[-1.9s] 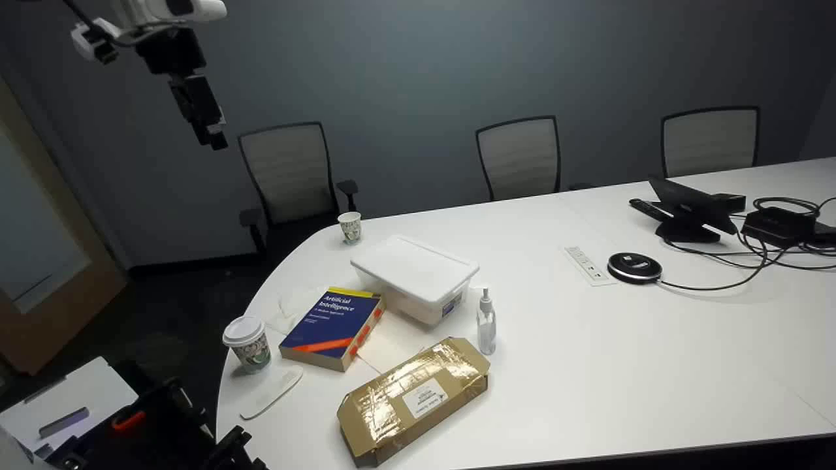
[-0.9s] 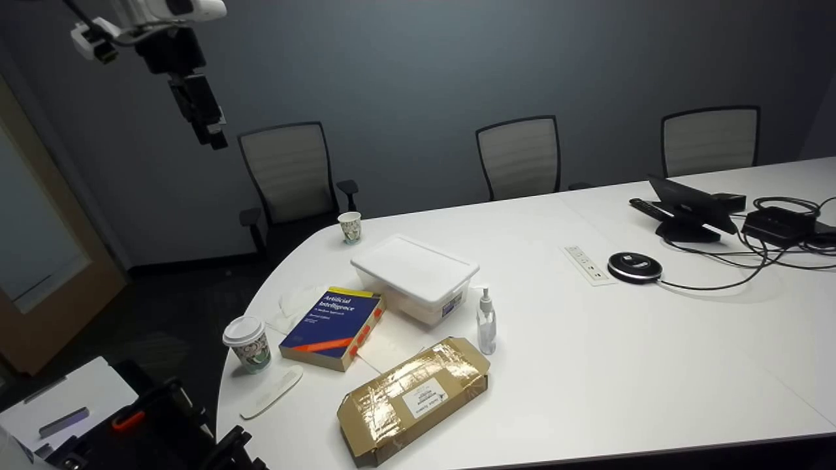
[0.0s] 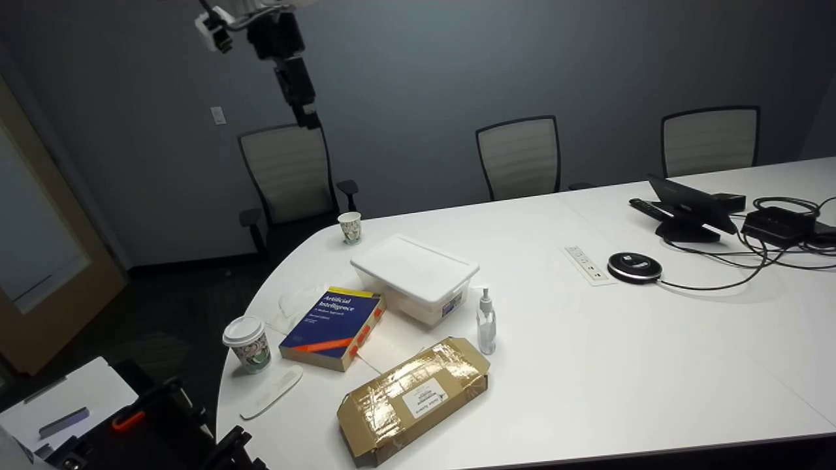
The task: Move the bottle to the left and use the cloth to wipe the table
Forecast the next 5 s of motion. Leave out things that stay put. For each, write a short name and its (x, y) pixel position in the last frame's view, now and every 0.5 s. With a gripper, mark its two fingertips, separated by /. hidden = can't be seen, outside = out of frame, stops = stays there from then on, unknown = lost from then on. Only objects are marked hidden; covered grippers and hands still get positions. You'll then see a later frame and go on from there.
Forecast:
gripper: (315, 127)/(304, 125) (387, 132)/(376, 126) (396, 135)/(386, 128) (414, 150)/(402, 143) (452, 180)/(436, 169) (482, 223)/(462, 206) (488, 259)/(471, 239) (490, 280)/(474, 259) (497, 289)/(481, 268) (498, 298)/(481, 276) (495, 301)/(479, 279)

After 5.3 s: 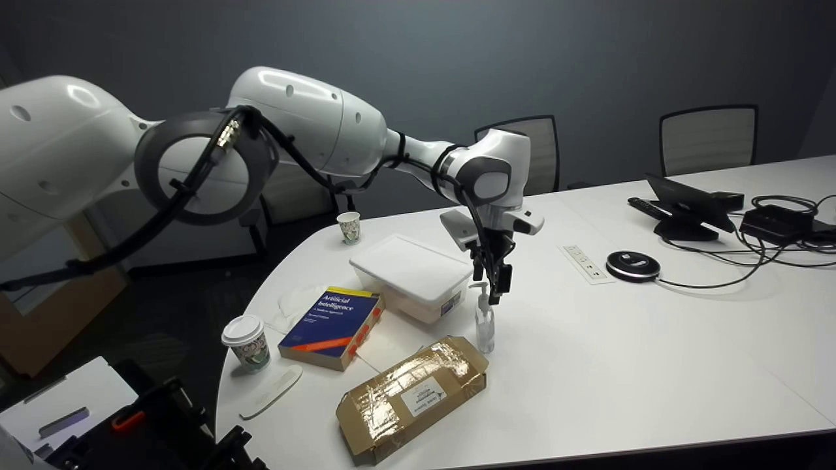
clear pump bottle: (486, 324) (486, 324) (485, 324) (488, 310) (488, 296) (461, 273) (432, 261) (421, 267) (408, 274) (396, 286) (385, 312)
gripper: (494, 303)/(478, 282) (489, 304)/(474, 282) (483, 303)/(475, 292) (480, 298)/(479, 296) (477, 276)/(475, 274) (448, 249)/(446, 247) (421, 230)/(420, 229) (411, 237)/(410, 236) (400, 245)/(399, 243) (386, 257)/(385, 255) (373, 286)/(373, 284)

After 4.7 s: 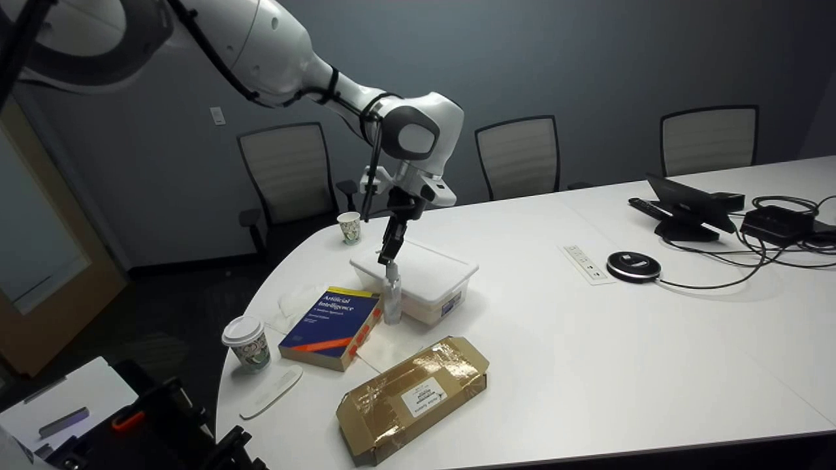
clear pump bottle: (392, 292) (382, 322) (388, 322) (396, 317) (400, 325) (402, 327) (405, 326) stops
gripper: (382, 266)/(382, 264) (370, 295)/(371, 292) (375, 297)/(375, 294) (383, 292)/(383, 289) (387, 297)/(387, 294) (390, 303)/(390, 301) (396, 305)/(395, 297) (399, 306)/(395, 286) (397, 282)/(393, 266) (396, 275)/(395, 271) (399, 278)/(399, 278)

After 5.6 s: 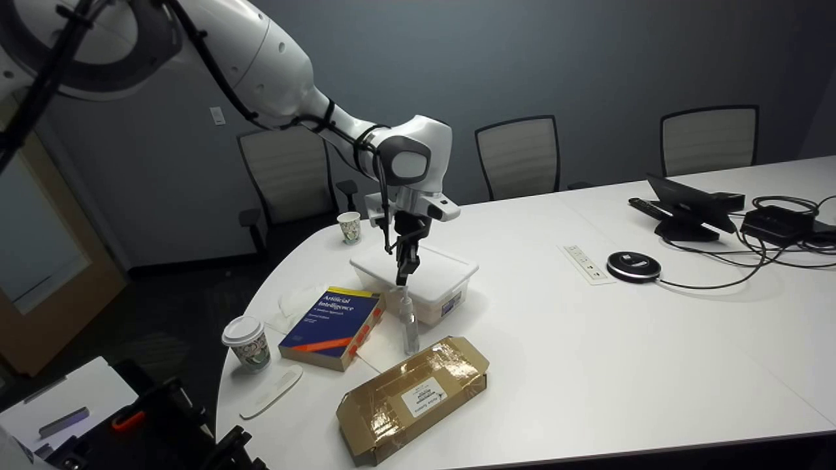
gripper: (401, 285)/(401, 284) (403, 287)/(403, 287) (404, 288)/(404, 288) (405, 288)/(405, 288) (413, 289)/(413, 289) (415, 290)/(415, 289) (413, 289)/(413, 289) (410, 286)/(410, 286) (406, 282)/(406, 282) (410, 273)/(406, 265) (402, 254)/(392, 238)

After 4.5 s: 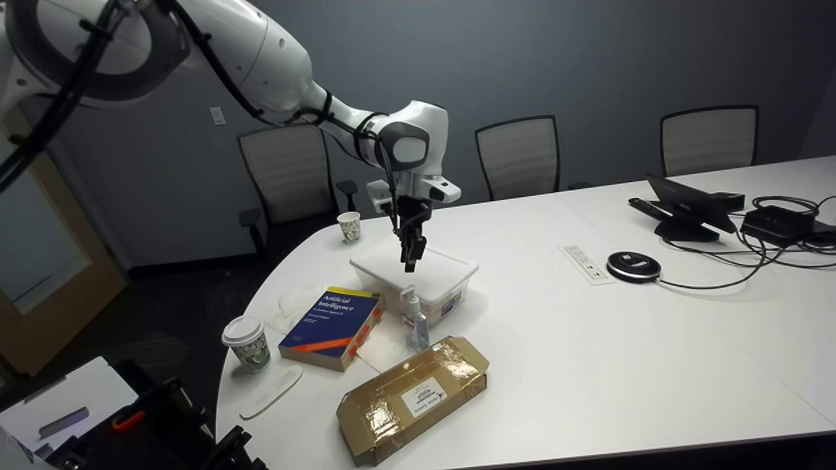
gripper: (410, 272)/(405, 263) (400, 253)/(390, 237) (363, 245)/(347, 232) (345, 245)/(326, 234) (345, 249)/(326, 238) (320, 263)/(300, 253) (316, 281)/(295, 271) (316, 294)/(295, 284) (309, 301)/(289, 291) (305, 308)/(288, 300) (298, 306)/(292, 303)

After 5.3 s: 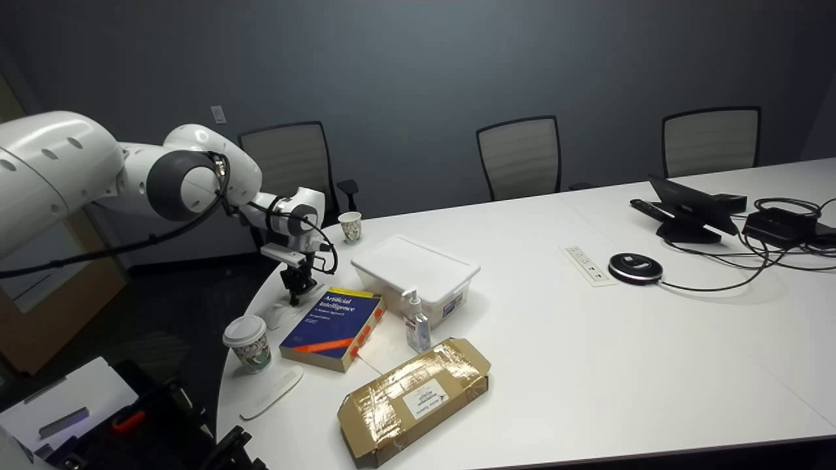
white cloth: (293, 307) (294, 300) (298, 278) (308, 280) (324, 295) (341, 313) (358, 330) (365, 336) (368, 339) stops
gripper: (295, 304)/(294, 304) (297, 297)/(297, 297) (300, 273)/(300, 273) (302, 276)/(302, 275) (312, 286)/(312, 285) (332, 313)/(332, 313) (353, 329)/(353, 328) (367, 338)/(367, 337) (372, 350)/(372, 350) stops

